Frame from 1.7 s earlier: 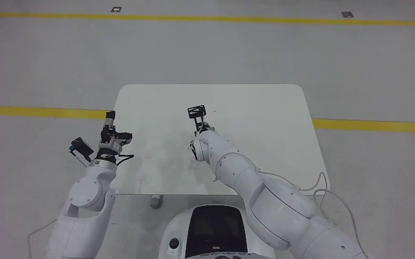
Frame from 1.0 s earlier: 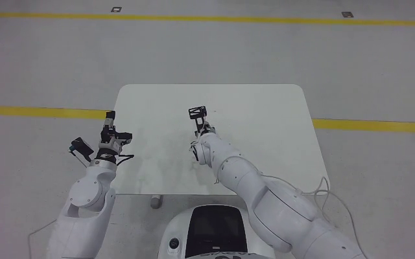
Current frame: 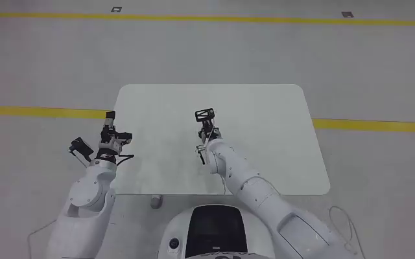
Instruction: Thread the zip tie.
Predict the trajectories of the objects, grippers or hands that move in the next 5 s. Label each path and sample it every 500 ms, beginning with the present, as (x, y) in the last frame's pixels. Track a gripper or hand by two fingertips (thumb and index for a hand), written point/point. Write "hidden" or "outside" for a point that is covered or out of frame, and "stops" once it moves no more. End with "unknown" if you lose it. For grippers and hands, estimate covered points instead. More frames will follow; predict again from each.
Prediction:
robot's left gripper: (125, 134)/(110, 112) (125, 134)/(110, 112) (125, 134)/(110, 112) (125, 134)/(110, 112) (125, 134)/(110, 112) (125, 134)/(110, 112) (125, 134)/(110, 112) (125, 134)/(110, 112) (125, 134)/(110, 112) (131, 132)/(124, 114) (143, 135)/(145, 121)

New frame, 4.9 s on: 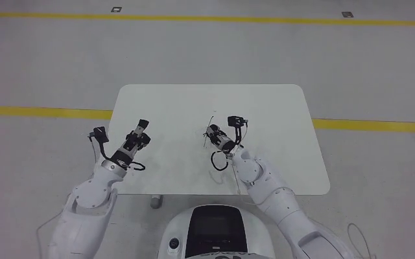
robot's left gripper: (144, 135)/(144, 121) (151, 139)/(155, 126) (163, 147)/(170, 134) (170, 151)/(177, 138) (171, 148)/(178, 135) (175, 150)/(182, 137) (179, 152)/(186, 139) (180, 153)/(187, 139) (183, 153)/(190, 139) (187, 155)/(193, 140) (190, 152)/(194, 136)
robot's right gripper: (207, 127)/(207, 127) (207, 128)/(207, 128) (205, 128)/(206, 128) (203, 129)/(203, 129) (202, 130)/(203, 130) (204, 130)/(204, 130) (200, 133)/(200, 133) (202, 132)/(202, 132) stops

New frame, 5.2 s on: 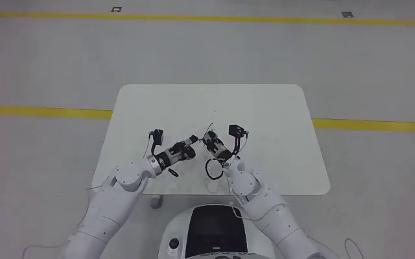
black zip tie: (206, 132) (204, 133) (203, 133) (203, 133) (203, 134) (202, 134) (203, 134) (203, 134) (201, 135) (198, 137) (195, 137)
robot's left gripper: (191, 150)/(195, 137) (195, 146)/(196, 140) (196, 144)/(197, 140) (196, 143)/(197, 141) (196, 144)/(197, 141) (197, 142)/(197, 140) (197, 141)/(197, 140) (197, 141)/(197, 141) (196, 141)/(196, 141) (194, 140)/(194, 140) (187, 141)/(187, 141)
robot's right gripper: (204, 133)/(205, 133) (203, 134)/(203, 134) (202, 134)/(202, 135) (202, 134)/(202, 134) (202, 134)/(203, 135) (201, 135)/(201, 135) (202, 135)/(202, 135) (203, 134)/(203, 134) (203, 134)/(203, 134) (200, 132)/(211, 136) (202, 131)/(218, 139)

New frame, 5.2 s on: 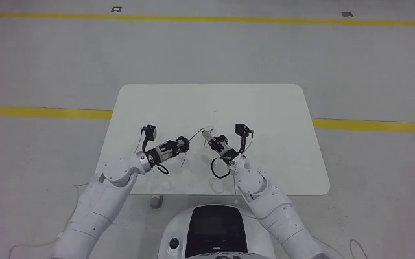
black zip tie: (193, 137) (188, 145) (185, 152) (185, 158) (187, 161) (188, 162) (189, 161) (189, 161) (189, 159) (185, 157) (185, 152)
robot's left gripper: (188, 141)/(188, 141) (173, 151)/(173, 151) (174, 159)/(174, 159) (176, 162)/(176, 161) (177, 164)/(177, 164) (177, 164)/(177, 164) (177, 164)/(177, 164) (177, 166)/(177, 163) (174, 170)/(174, 156) (183, 171)/(179, 155) (186, 170)/(180, 153)
robot's right gripper: (203, 131)/(218, 139) (203, 138)/(210, 148) (206, 144)/(205, 160) (207, 144)/(203, 162) (203, 147)/(200, 161) (201, 150)/(199, 160) (197, 154)/(197, 157) (198, 154)/(198, 155) (198, 152)/(197, 152) (192, 151)/(192, 152) (190, 148)/(190, 149)

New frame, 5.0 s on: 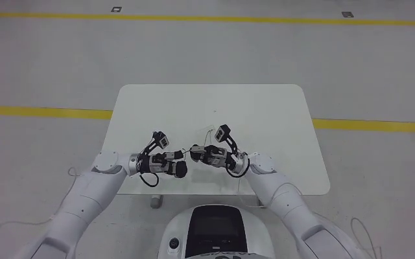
black zip tie: (185, 152) (186, 151) (186, 152) (186, 155) (186, 157) (185, 158) (184, 159) (183, 159) (182, 159) (179, 160) (173, 154)
robot's left gripper: (186, 170)/(180, 153) (187, 169)/(182, 152) (187, 168)/(182, 151) (188, 161)/(185, 153) (188, 160)/(186, 154) (188, 160)/(187, 155) (189, 160)/(188, 155) (189, 158)/(189, 157) stops
robot's right gripper: (190, 148)/(190, 149) (192, 147)/(191, 147) (190, 149)/(190, 150) (190, 152)/(190, 152) (191, 155)/(191, 155) (190, 157)/(190, 157) (189, 157)/(189, 158) (189, 158)/(189, 158) (189, 158)/(189, 158) (193, 150)/(192, 162) (198, 145)/(195, 165)

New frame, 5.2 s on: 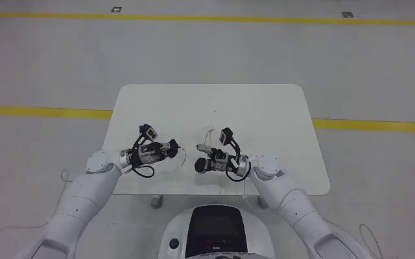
black zip tie: (170, 149) (156, 137) stops
robot's left gripper: (178, 146)/(178, 145) (164, 133)/(163, 133) stops
robot's right gripper: (198, 145)/(195, 165) (198, 145)/(195, 165) (189, 127)/(208, 142) (191, 127)/(215, 138) (185, 121)/(213, 128) (187, 121)/(216, 128) (187, 126)/(217, 131) (188, 130)/(219, 134) (187, 135)/(215, 137) (203, 137)/(203, 137) (203, 142)/(204, 142)

